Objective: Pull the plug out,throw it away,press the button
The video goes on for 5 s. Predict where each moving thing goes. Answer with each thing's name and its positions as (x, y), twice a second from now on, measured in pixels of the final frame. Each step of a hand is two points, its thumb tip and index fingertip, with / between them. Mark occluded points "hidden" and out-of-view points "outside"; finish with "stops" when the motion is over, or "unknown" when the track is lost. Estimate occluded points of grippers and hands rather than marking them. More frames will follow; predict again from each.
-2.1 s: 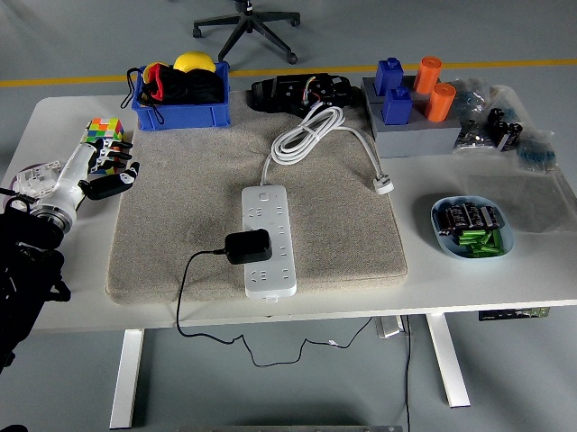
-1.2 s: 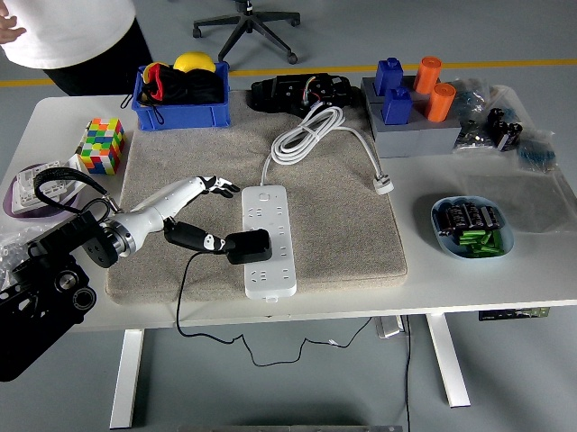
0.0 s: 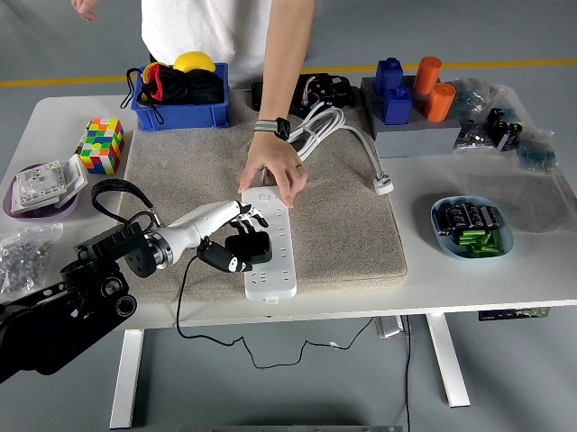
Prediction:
black power adapter plug: (249, 247) (253, 245) (251, 237) (236, 207) (213, 204) (207, 209) (199, 213) stops
white and black robot hand: (252, 267)/(268, 226) (258, 261)/(268, 228) (257, 253)/(265, 219) (243, 222)/(247, 189) (221, 216)/(222, 186) (215, 219)/(218, 187) (215, 210)/(219, 169) (239, 193)/(248, 166) (253, 194)/(263, 179) (259, 203)/(270, 193) (254, 205)/(264, 197)
human hand on the left: (96, 16)/(91, 21) (106, 28)/(98, 32) (107, 30)/(100, 33) (108, 33)/(100, 37) (109, 34)/(102, 38) (111, 35)/(105, 40) (113, 37)/(105, 41) (115, 38)/(109, 43) (118, 39)/(112, 44) stops
human hand with wristwatch on the right: (240, 192)/(289, 206) (240, 193)/(290, 206) (241, 192)/(290, 206) (246, 190)/(291, 206) (255, 185)/(292, 203) stops

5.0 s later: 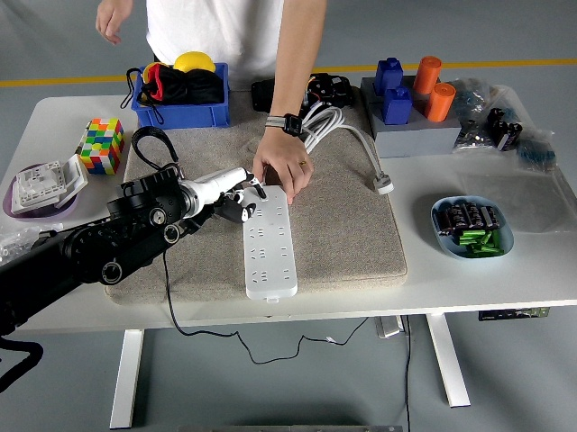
white and black robot hand: (254, 205)/(264, 197) (255, 205)/(266, 198) (255, 205)/(266, 198) (256, 204)/(267, 198) (257, 194)/(266, 188) (240, 164)/(250, 152) (181, 143)/(180, 114) (131, 137)/(115, 103) (117, 153)/(100, 123) (116, 167)/(100, 138) (114, 180)/(96, 153)
human hand with wristwatch on the right: (256, 185)/(290, 203) (256, 185)/(290, 203) (256, 185)/(290, 203) (256, 185)/(290, 203) (256, 185)/(290, 204) (254, 158)/(283, 172) (202, 48)/(212, 43) (22, 58)/(34, 51) outside outside outside

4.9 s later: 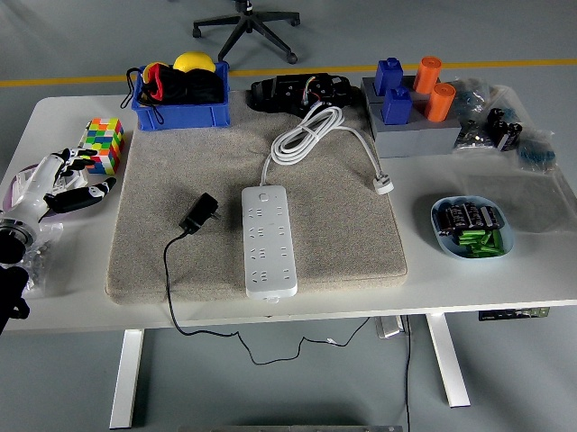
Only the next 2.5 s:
white and black robot hand: (114, 179)/(96, 152) (113, 183)/(95, 157) (115, 187)/(98, 162) (116, 191)/(99, 166) (118, 188)/(102, 163) (120, 185)/(104, 160)

